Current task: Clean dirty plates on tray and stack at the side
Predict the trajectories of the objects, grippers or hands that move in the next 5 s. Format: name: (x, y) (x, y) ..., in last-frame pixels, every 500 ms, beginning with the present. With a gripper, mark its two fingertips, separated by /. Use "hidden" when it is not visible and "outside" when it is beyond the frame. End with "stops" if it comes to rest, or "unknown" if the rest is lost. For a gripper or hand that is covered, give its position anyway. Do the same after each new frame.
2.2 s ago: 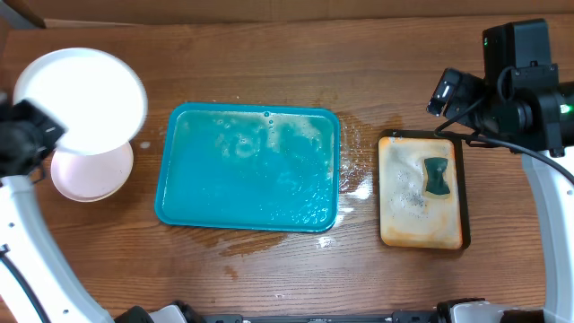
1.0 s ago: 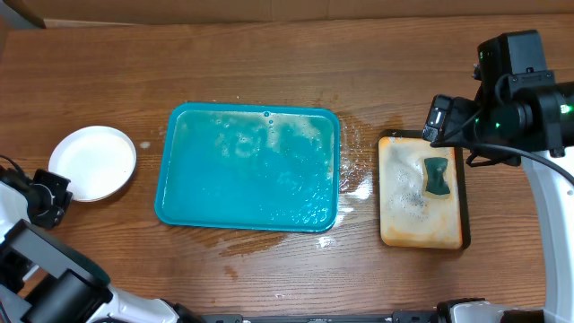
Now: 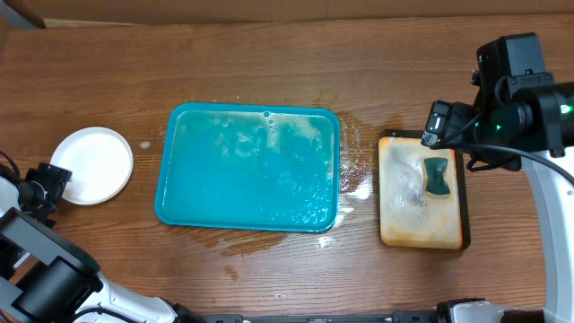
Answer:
robot's left gripper: (54, 221)/(69, 182) (63, 184)/(88, 146) (97, 127)/(135, 98) (110, 126)/(149, 100) stops
robot's right gripper: (428, 134)/(483, 150) (427, 131)/(483, 144) (453, 125)/(514, 141) (477, 140)/(545, 156) (477, 140)/(544, 156) (477, 140)/(544, 156) (477, 140)/(544, 156) (510, 116)/outside (493, 192)/(550, 196) (439, 178)/(482, 176) (425, 176)/(464, 178)

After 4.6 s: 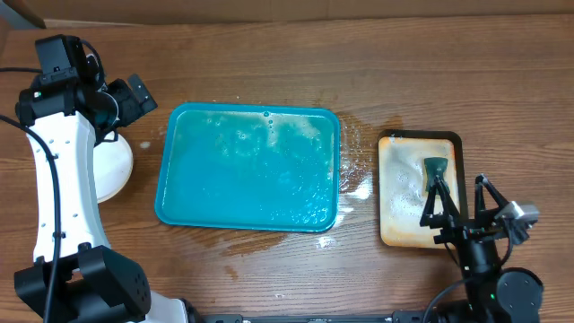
robot's left gripper: (110, 127)/(149, 101) (110, 127)/(149, 101) (110, 127)/(149, 101) (110, 127)/(149, 101) (110, 127)/(149, 101) (110, 127)/(149, 101) (99, 128)/(142, 106) (137, 49)/(196, 56) (140, 52)/(205, 66) (139, 149)/(197, 153) (145, 180)/(197, 178)
robot's right gripper: (435, 177)/(477, 176) (424, 176)/(463, 179) (423, 178)/(465, 181) (417, 181)/(463, 179) stops

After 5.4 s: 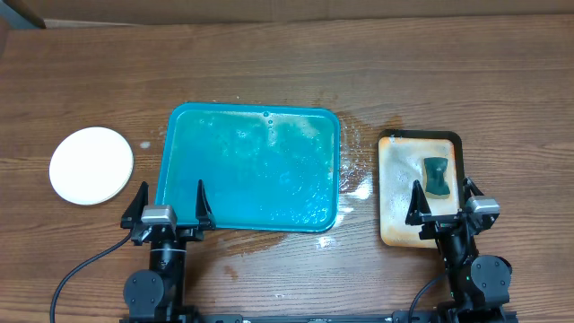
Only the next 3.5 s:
robot's left gripper: (147, 183)/(198, 181) (157, 190)/(205, 188) stops

